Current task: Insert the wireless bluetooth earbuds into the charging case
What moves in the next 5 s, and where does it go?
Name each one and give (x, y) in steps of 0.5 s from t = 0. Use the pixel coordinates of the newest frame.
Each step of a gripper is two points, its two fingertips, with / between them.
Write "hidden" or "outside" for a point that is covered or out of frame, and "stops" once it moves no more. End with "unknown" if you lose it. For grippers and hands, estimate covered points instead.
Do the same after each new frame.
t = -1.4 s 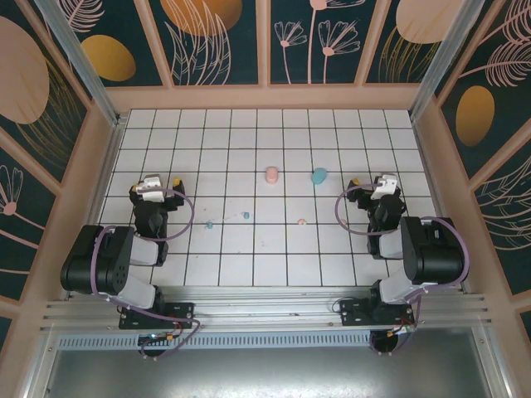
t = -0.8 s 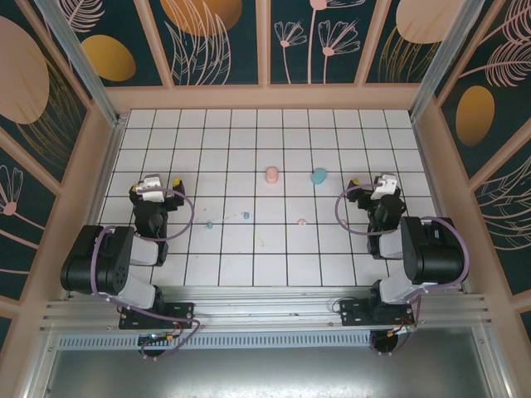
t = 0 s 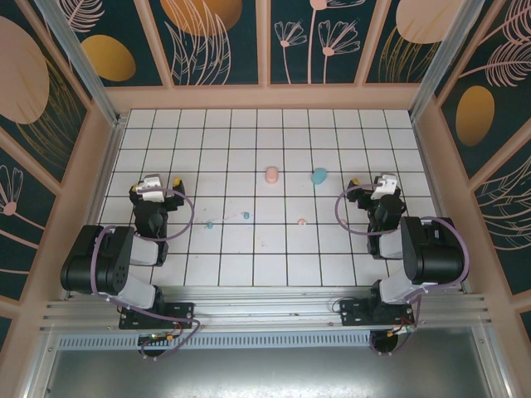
pink charging case: (272, 175) (272, 175) (272, 175) (272, 175) (272, 175) (270, 168) (266, 152) (259, 146) (253, 139) (250, 139) (248, 141)
robot's left gripper: (144, 182)/(174, 179) (144, 150)/(172, 146) (179, 160)/(202, 157) (181, 175)/(204, 171) (184, 175)/(207, 172) (192, 168)/(214, 168) (222, 156)/(243, 167) (229, 142)/(252, 153) (237, 134)/(256, 145) (243, 133)/(257, 141) (246, 137)/(253, 141)
robot's right gripper: (357, 179)/(385, 183) (349, 147)/(374, 151) (261, 155)/(285, 158) (265, 167)/(281, 169) (266, 173)/(279, 175) (273, 175)/(282, 178) (261, 142)/(267, 147) (251, 136)/(256, 142) (250, 132)/(254, 138) (251, 129)/(255, 135) (245, 131)/(253, 142)

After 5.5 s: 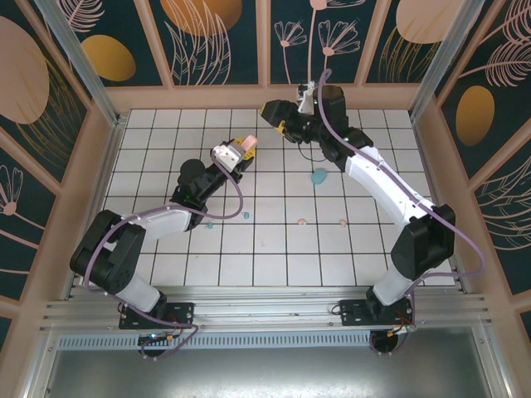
pink charging case: (248, 144) (247, 147) (244, 145) (242, 147) (247, 155) (267, 135) (256, 128) (251, 127) (251, 125) (250, 124) (252, 128)
robot's left gripper: (246, 142)/(252, 148) (245, 143)/(251, 150) (240, 140)/(246, 147) (238, 142)/(244, 148) (233, 134)/(252, 155) (216, 127)/(237, 147) (238, 124)/(247, 141) (239, 124)/(247, 135) (245, 124)/(252, 136) (249, 123)/(254, 133) (250, 126)/(254, 133)
robot's right gripper: (261, 112)/(272, 122) (247, 131)/(257, 140) (245, 134)/(253, 143) (241, 140)/(246, 145) (246, 149)/(249, 153) (272, 130)/(274, 134) (262, 124)/(264, 128) (257, 123)/(259, 127) stops

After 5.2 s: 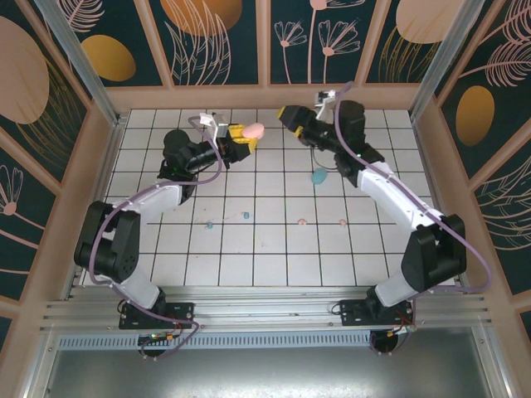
pink charging case: (253, 131) (253, 144) (252, 146) (251, 146) (251, 141) (250, 142) (250, 142) (254, 144) (254, 151) stops
robot's left gripper: (251, 131)/(255, 139) (252, 140)/(255, 150) (250, 138)/(255, 154) (246, 138)/(253, 155) (246, 138)/(252, 154) (246, 137)/(252, 153) (247, 140)/(251, 149) (250, 143)/(253, 151) (250, 151)/(252, 159) stops
robot's right gripper: (277, 114)/(285, 122) (250, 133)/(262, 135) (251, 139)/(253, 140) (250, 139)/(252, 142) (252, 135)/(253, 138) (249, 136)/(251, 139) (250, 135)/(252, 139) (270, 123)/(281, 126) (265, 154)/(277, 139) (258, 163)/(268, 146) (257, 162)/(267, 147)

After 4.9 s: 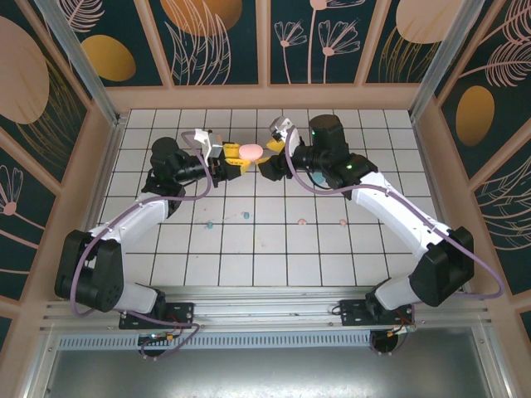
robot's right gripper: (257, 162)/(268, 147) (255, 161)/(266, 147) (263, 146)/(273, 135) (267, 141)/(278, 135) (259, 159)/(270, 147) (254, 160)/(266, 146) (253, 159)/(265, 145) (254, 145)/(265, 132) stops

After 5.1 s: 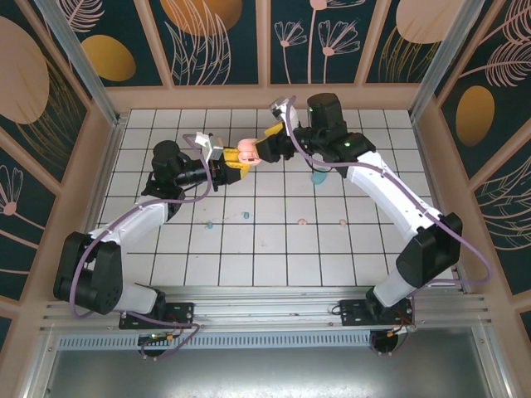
pink earbud: (344, 222) (344, 222) (344, 222) (344, 222) (344, 222) (343, 224) (343, 226) (343, 227) (339, 230) (338, 231) (333, 232)
robot's right gripper: (254, 146)/(266, 134) (260, 142)/(272, 131) (327, 141)/(342, 145) (350, 199)/(362, 208) (341, 207)/(351, 212) (332, 213)/(342, 217) (332, 215)/(343, 220) (332, 219)/(344, 224) (331, 221)/(342, 226) (329, 225)/(341, 231) (323, 226)/(334, 233)

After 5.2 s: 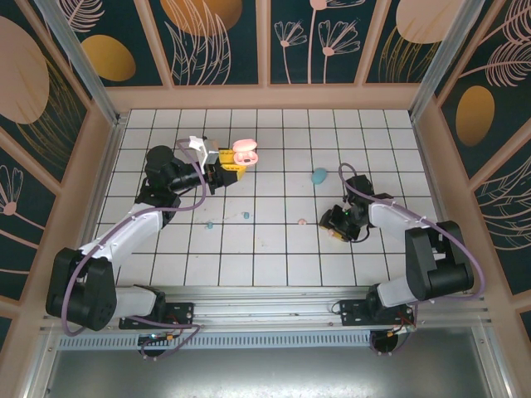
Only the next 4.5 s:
robot's right gripper: (322, 227)/(333, 234) (331, 224)/(338, 227) (329, 230)/(336, 232) (330, 232)/(336, 233) (324, 216)/(327, 216) (309, 163)/(311, 163) (267, 149)/(269, 149) (256, 150)/(258, 149) (254, 156)/(256, 155) (251, 159)/(256, 157)

